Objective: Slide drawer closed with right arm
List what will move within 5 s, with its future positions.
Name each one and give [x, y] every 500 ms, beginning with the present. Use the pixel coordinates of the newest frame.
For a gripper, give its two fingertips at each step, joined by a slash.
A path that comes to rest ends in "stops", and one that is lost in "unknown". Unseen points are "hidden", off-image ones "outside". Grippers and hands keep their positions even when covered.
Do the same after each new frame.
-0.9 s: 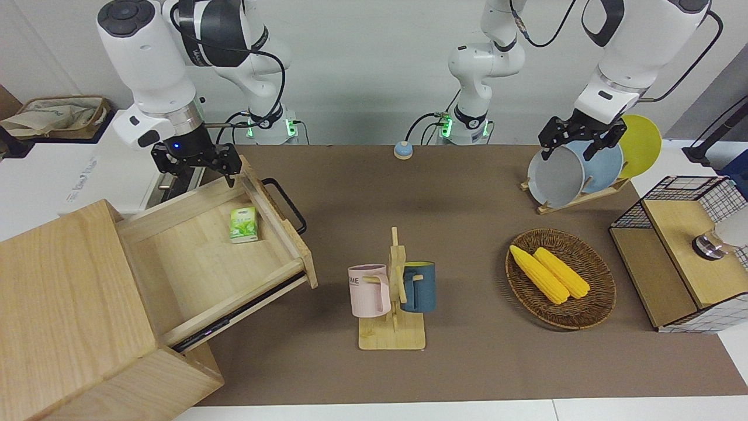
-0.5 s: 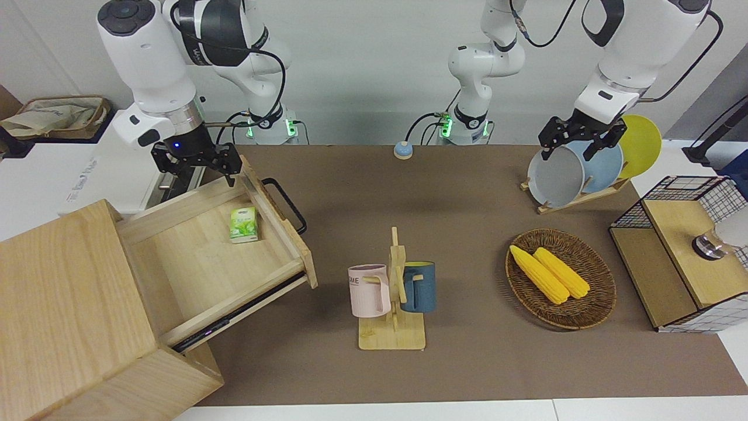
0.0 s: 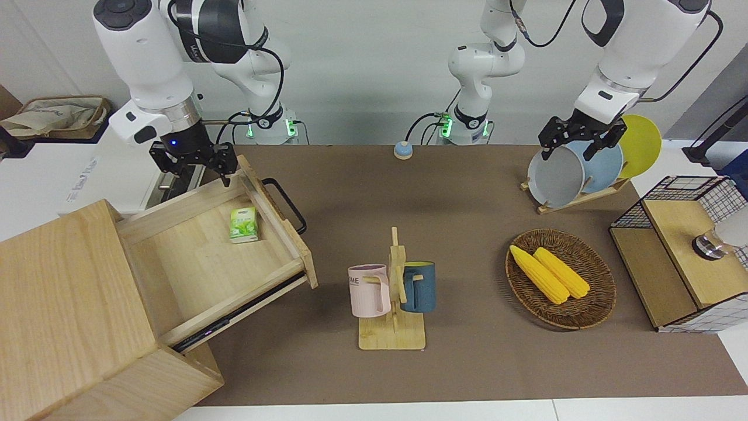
wooden drawer with black handle: [213, 251] [213, 251] [213, 251] [213, 251] [213, 251] [213, 251] [213, 251] [213, 251] [213, 251] [210, 253] [191, 263]
small green box: [243, 225] [243, 225] [243, 225] [243, 225] [243, 225] [243, 225] [243, 225] [243, 225] [243, 225] [240, 226] [220, 236]
robot's right gripper: [188, 182]/[228, 183] [206, 183]/[212, 183] [211, 173]/[211, 173] [225, 151]/[225, 151] [257, 135]/[257, 135] [288, 137]/[288, 137] [316, 159]/[316, 159] [325, 177]/[325, 178] [316, 202]/[316, 202] [298, 214]/[298, 215] [282, 228]/[282, 229]

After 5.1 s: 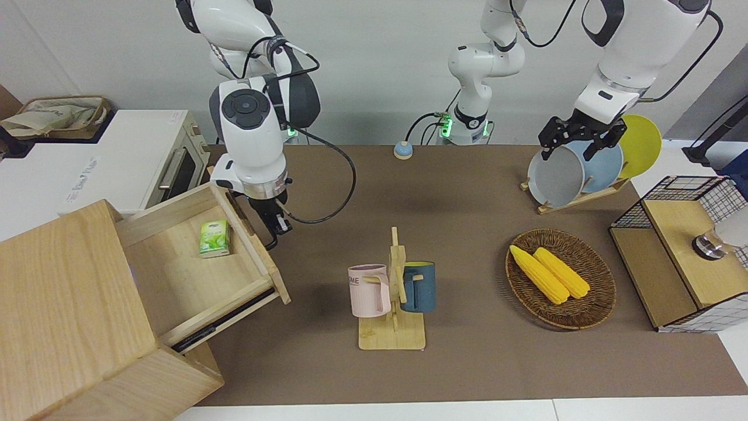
wooden drawer with black handle: [185, 265] [156, 281] [127, 296] [103, 308] [91, 314] stops
small green box: [214, 239] [185, 253] [155, 268] hidden hidden hidden hidden hidden hidden hidden hidden
robot's right gripper: [274, 232]/[274, 232] [245, 240]/[245, 240] [218, 244]/[218, 245] [198, 255]/[198, 255] [186, 259]/[186, 259] [188, 260]/[188, 260] [226, 256]/[226, 256] [249, 211]/[250, 211] [238, 178]/[238, 178] [214, 169]/[215, 169] [207, 169]/[216, 169]

